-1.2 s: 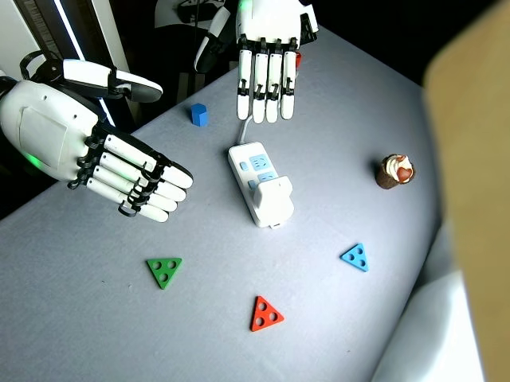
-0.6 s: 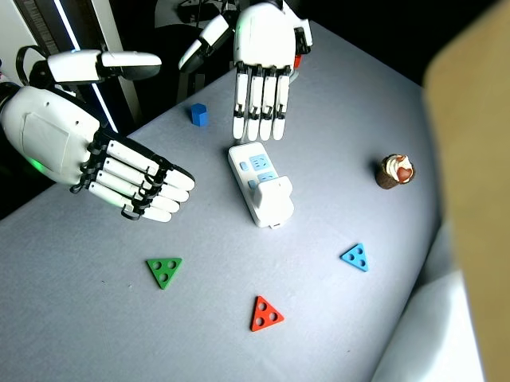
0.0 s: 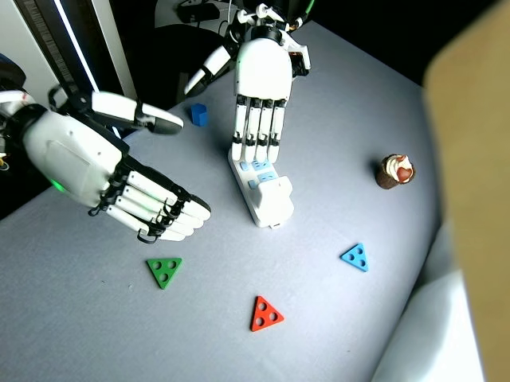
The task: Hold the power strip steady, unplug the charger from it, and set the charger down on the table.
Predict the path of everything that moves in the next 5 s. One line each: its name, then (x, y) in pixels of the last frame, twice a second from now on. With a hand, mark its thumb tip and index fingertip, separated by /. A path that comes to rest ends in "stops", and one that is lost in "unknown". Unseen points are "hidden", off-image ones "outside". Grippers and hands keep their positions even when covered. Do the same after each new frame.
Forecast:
white plug-in charger: (273, 193) (273, 193) (273, 193) (273, 193) (273, 193) (273, 193) (273, 193) (273, 194) (280, 184) (285, 171) (275, 167)
left robot hand: (181, 126)/(208, 213) (209, 136)/(240, 211) (227, 149)/(259, 219) (241, 160)/(270, 227) (252, 168)/(279, 231) (261, 172)/(289, 225) (268, 175)/(295, 215) (270, 180)/(289, 209) (274, 174)/(293, 196) (278, 164)/(298, 183) (267, 160)/(289, 180)
right robot hand: (187, 94)/(236, 159) (191, 104)/(237, 168) (190, 111)/(236, 175) stops

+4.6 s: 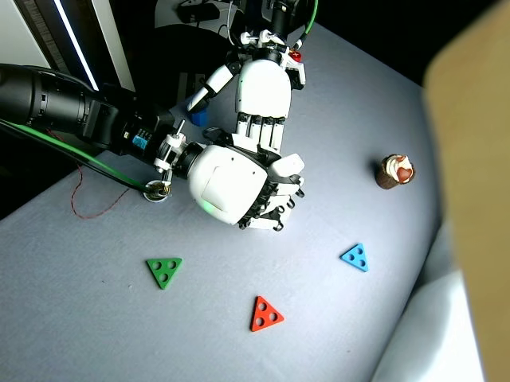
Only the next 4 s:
white plug-in charger: (285, 169) (273, 167) (245, 175) (241, 199) (239, 206) stops
left robot hand: (278, 162)/(298, 181) (264, 160)/(287, 180) (234, 166)/(256, 182) (229, 187)/(253, 190) (222, 186)/(256, 187) (210, 134)/(246, 199) (193, 95)/(228, 206) (171, 69)/(211, 181) (158, 41)/(210, 148)
right robot hand: (190, 111)/(237, 173) (189, 110)/(237, 172) (189, 110)/(237, 172) (189, 110)/(237, 172) (189, 109)/(237, 172) (190, 107)/(236, 171) (190, 102)/(238, 169) (189, 86)/(242, 158) (188, 72)/(244, 149)

